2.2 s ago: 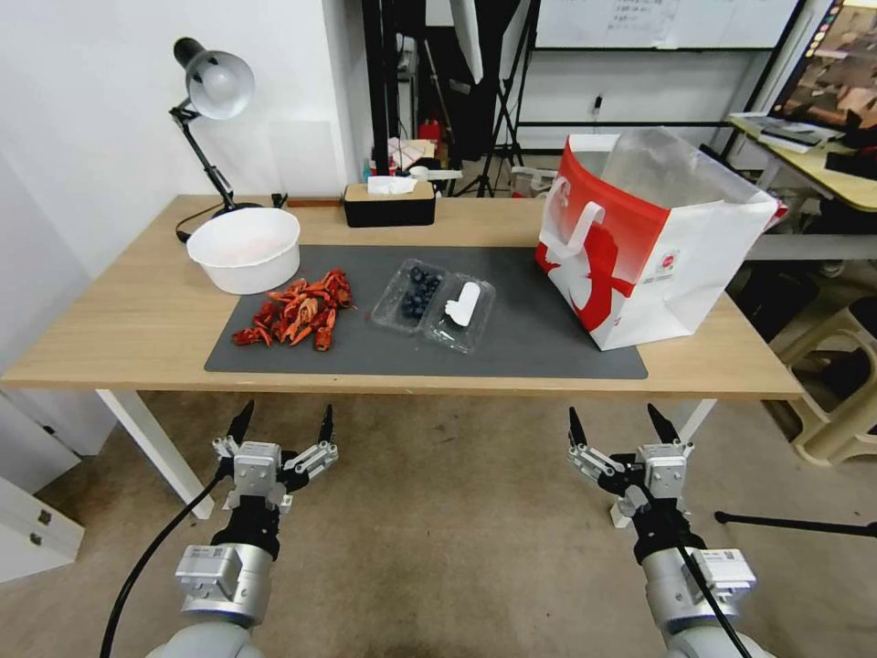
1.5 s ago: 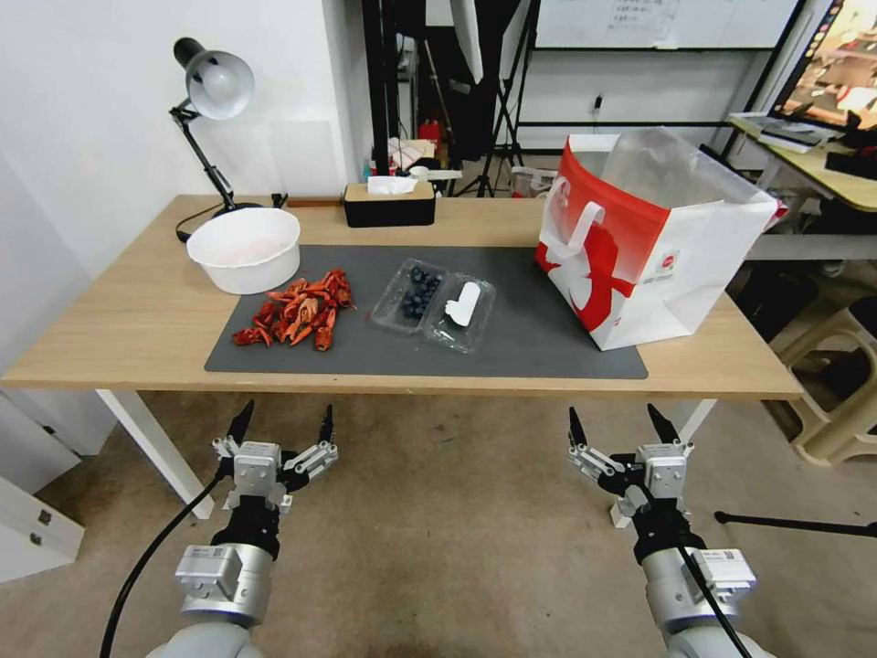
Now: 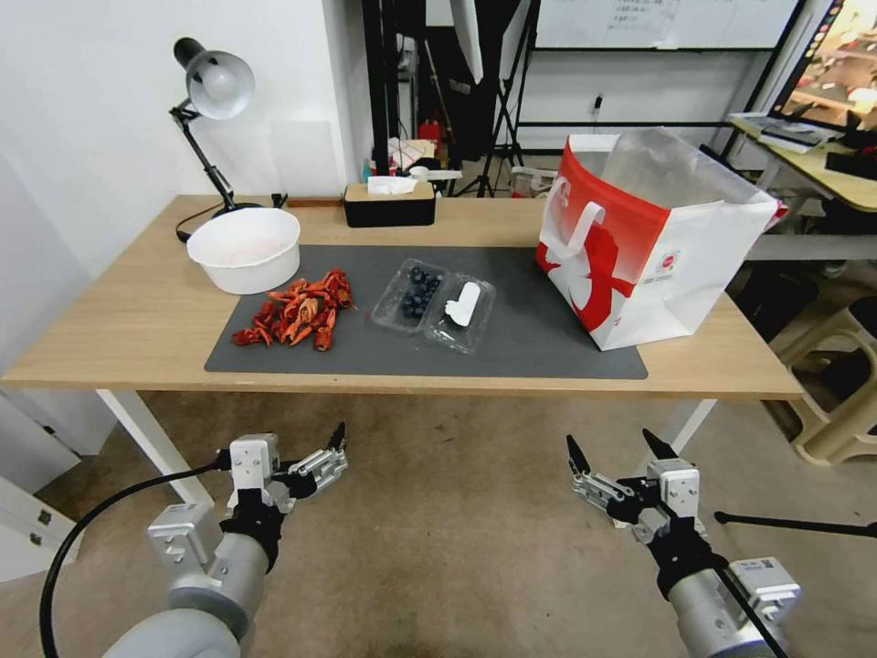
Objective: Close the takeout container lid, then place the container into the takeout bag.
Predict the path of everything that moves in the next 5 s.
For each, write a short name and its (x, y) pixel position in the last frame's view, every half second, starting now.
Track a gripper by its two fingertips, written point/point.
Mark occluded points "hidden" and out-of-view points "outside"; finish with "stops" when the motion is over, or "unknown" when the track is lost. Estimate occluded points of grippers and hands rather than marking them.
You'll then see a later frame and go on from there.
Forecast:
clear plastic clamshell container of blueberries: (433, 306) (433, 306) (433, 306) (433, 306) (433, 306) (433, 306) (433, 306) (433, 306) (429, 306) (419, 307) (409, 306)
robot's left gripper: (274, 433)/(343, 424) (262, 412)/(329, 398) (263, 394)/(327, 378) (280, 338)/(336, 329) (340, 284)/(392, 293) (343, 286)/(393, 299) (342, 281)/(390, 296) (335, 287)/(382, 304) (333, 291)/(380, 308) (327, 295)/(373, 313) (317, 310)/(365, 329)
robot's right gripper: (643, 431)/(570, 437) (643, 431)/(570, 437) (633, 431)/(561, 438) (623, 433)/(553, 441) (634, 439)/(563, 445) (631, 443)/(562, 449) (629, 445)/(560, 451) stops

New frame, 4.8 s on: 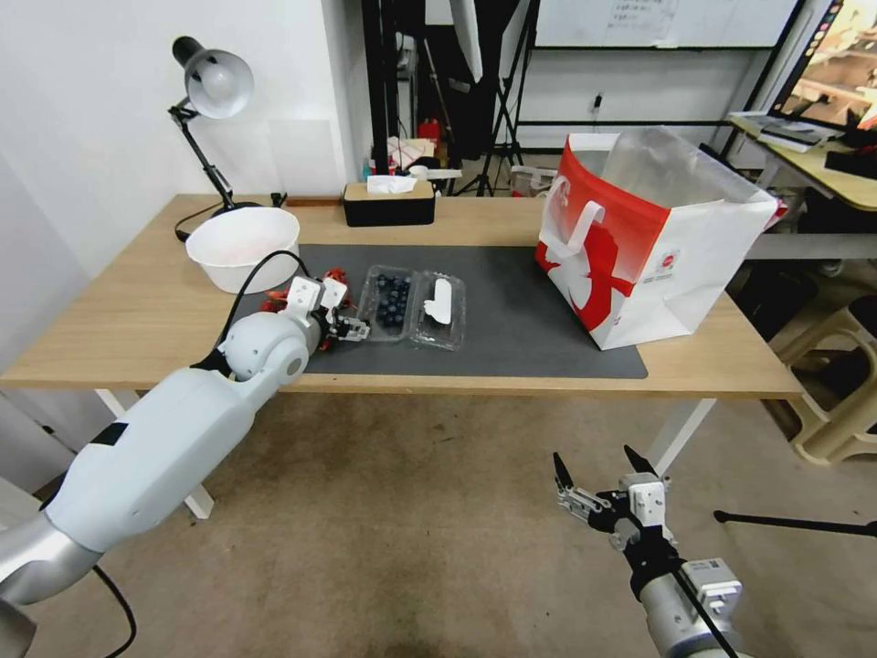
robot's left gripper: (321, 303)/(368, 321) (316, 309)/(364, 328) (319, 301)/(369, 318) (278, 305)/(338, 311) (273, 353)/(336, 354) (250, 405)/(314, 400) (259, 412)/(324, 411) (260, 412)/(324, 411) (249, 410)/(314, 409) (241, 414)/(307, 412) (241, 420)/(306, 417)
robot's right gripper: (625, 447)/(556, 455) (620, 448)/(553, 455) (619, 446)/(551, 453) (624, 430)/(555, 436) (643, 409)/(569, 412) (635, 416)/(562, 421) (631, 421)/(559, 427) (621, 417)/(557, 415) (555, 385)/(524, 363) (443, 354)/(428, 316) (419, 346)/(410, 298)

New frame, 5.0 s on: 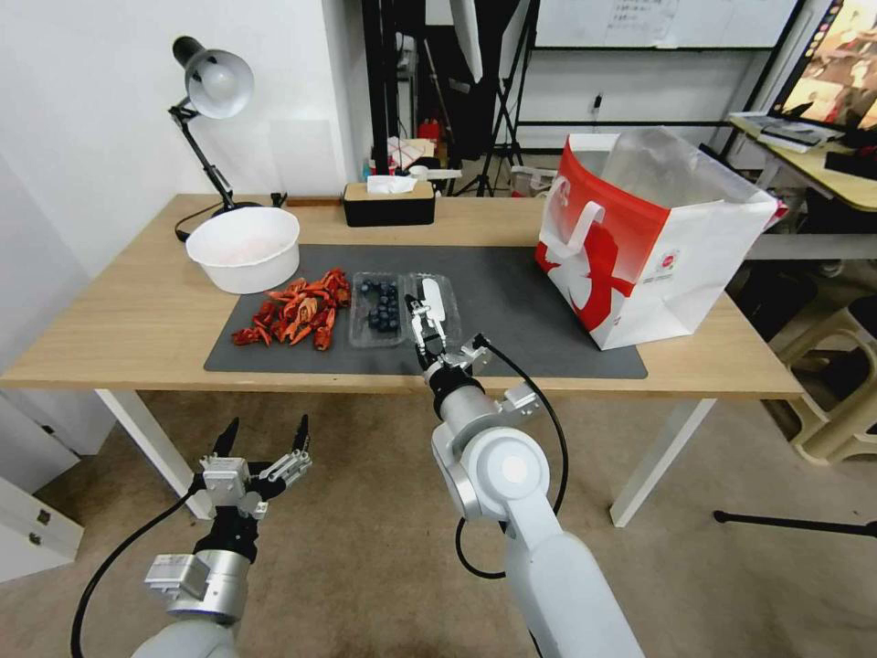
clear plastic clamshell container of blueberries: (406, 310) (406, 310) (406, 310) (406, 310) (406, 310) (406, 310) (406, 308) (406, 304) (407, 302) (401, 299) (387, 299)
robot's right gripper: (419, 346)/(410, 298) (425, 355)/(414, 309) (421, 356)/(408, 310) (419, 354)/(405, 310) (418, 349)/(405, 304) (418, 347)/(404, 302) (424, 339)/(412, 294) (428, 323)/(411, 279) (441, 314)/(416, 275) (438, 301)/(408, 265) (413, 286)/(380, 254)

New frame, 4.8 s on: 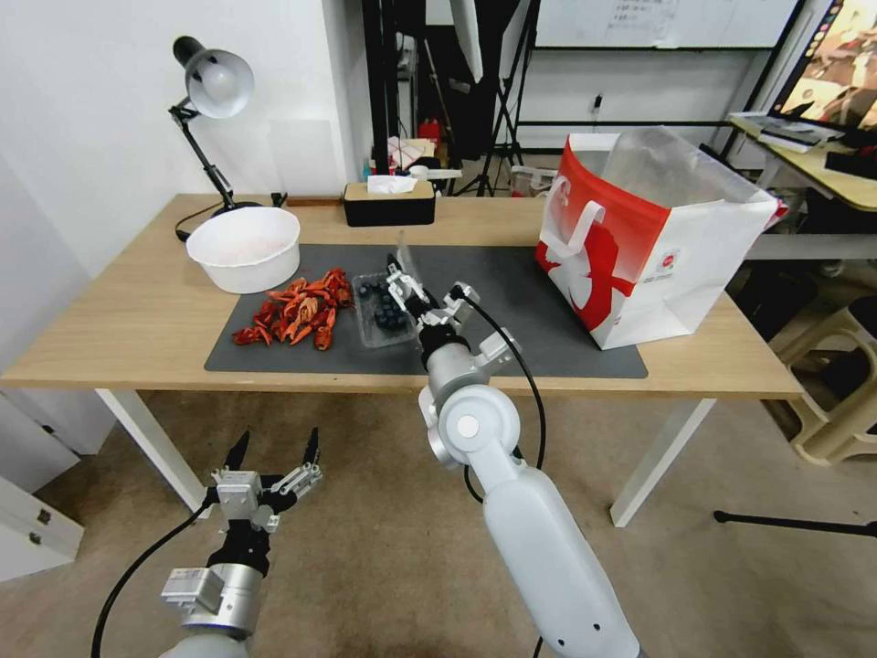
robot's left gripper: (251, 433)/(316, 430) (249, 434)/(314, 430) (249, 437)/(314, 432) (250, 437)/(316, 433) (254, 439)/(319, 436) (256, 440)/(321, 438) (256, 440)/(321, 437) (256, 434)/(321, 431) (279, 357)/(331, 342) (306, 284)/(334, 247) (319, 272)/(343, 236)
robot's right gripper: (422, 288)/(390, 255) (396, 286)/(364, 254) (385, 290)/(360, 252) (388, 288)/(367, 251) (381, 281)/(372, 264) (378, 281)/(378, 281) (378, 291)/(378, 291) (378, 296)/(378, 296) (375, 311)/(375, 311) (371, 315)/(371, 315) (363, 317)/(363, 317)

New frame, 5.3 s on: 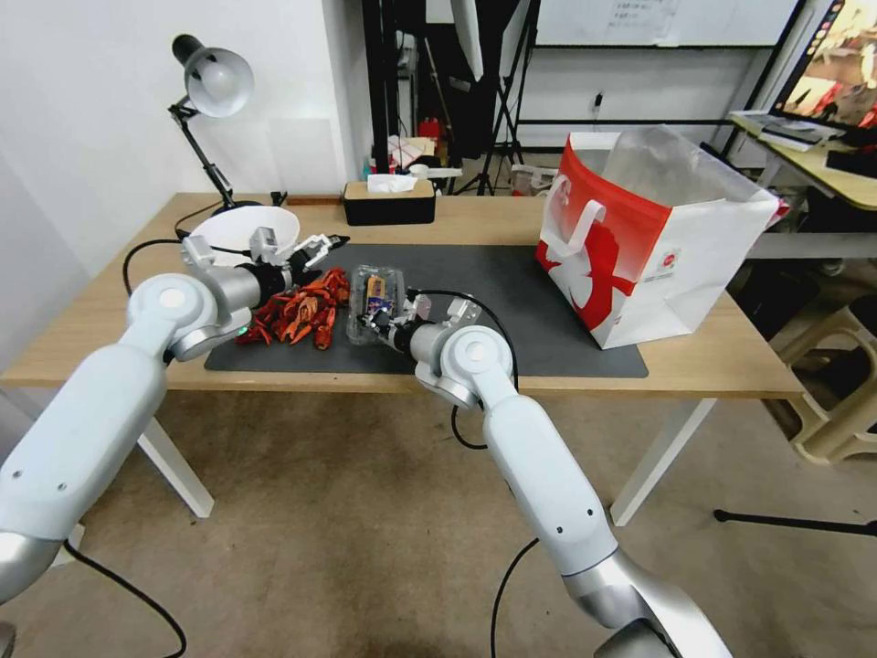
clear plastic clamshell container of blueberries: (375, 304) (375, 304) (375, 304) (375, 304) (376, 305) (378, 305) (379, 306) (384, 307) (393, 314) (407, 311) (406, 311)
robot's left gripper: (325, 273)/(351, 240) (335, 286)/(364, 256) (343, 291)/(377, 267) (341, 296)/(379, 277) (347, 296)/(384, 276) (355, 297)/(392, 276) (356, 302)/(393, 282) (364, 303)/(397, 285) (379, 301)/(390, 295) (389, 305)/(389, 305) (385, 302)/(385, 302)

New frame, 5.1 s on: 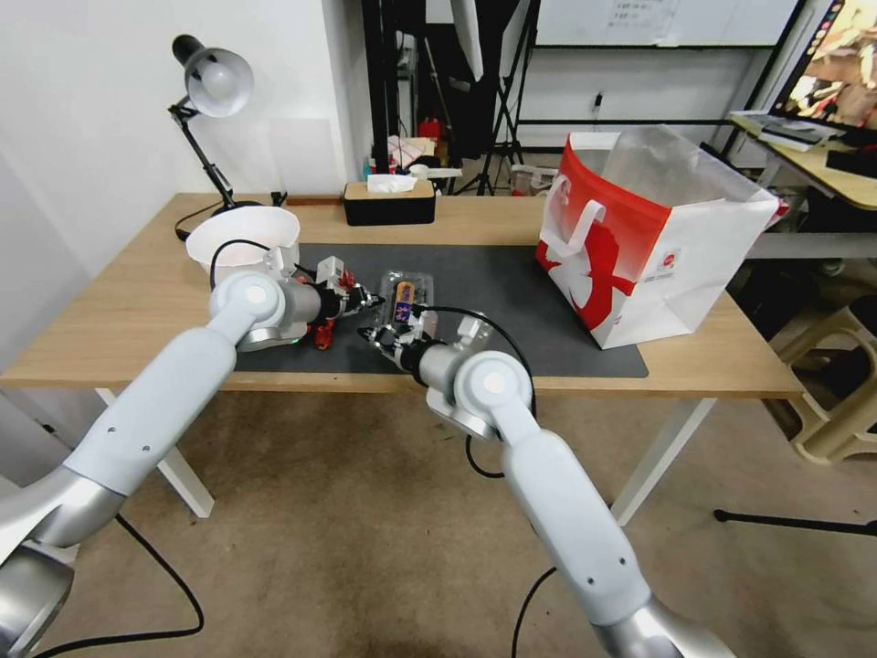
clear plastic clamshell container of blueberries: (406, 311) (406, 310) (407, 303) (411, 268) (464, 192) (552, 154) (639, 115) (645, 143) hidden hidden hidden
robot's left gripper: (384, 302)/(384, 302) (385, 299)/(385, 299) (389, 288)/(389, 288) (395, 242)/(395, 242) (448, 157)/(449, 157) (562, 52)/(563, 51) (661, 55)/(661, 55) (640, 111)/(640, 111) (626, 117)/(658, 108) (530, 120)/(593, 116) (371, 218)/(430, 231)
robot's right gripper: (363, 332)/(363, 332) (436, 346)/(428, 345) (505, 381)/(473, 379) (519, 387)/(472, 383) (520, 390)/(472, 386) (521, 394)/(473, 389) (510, 406)/(461, 402) (512, 406)/(463, 402) (510, 409)/(461, 406) (554, 389)/(497, 390) (590, 382)/(524, 386)

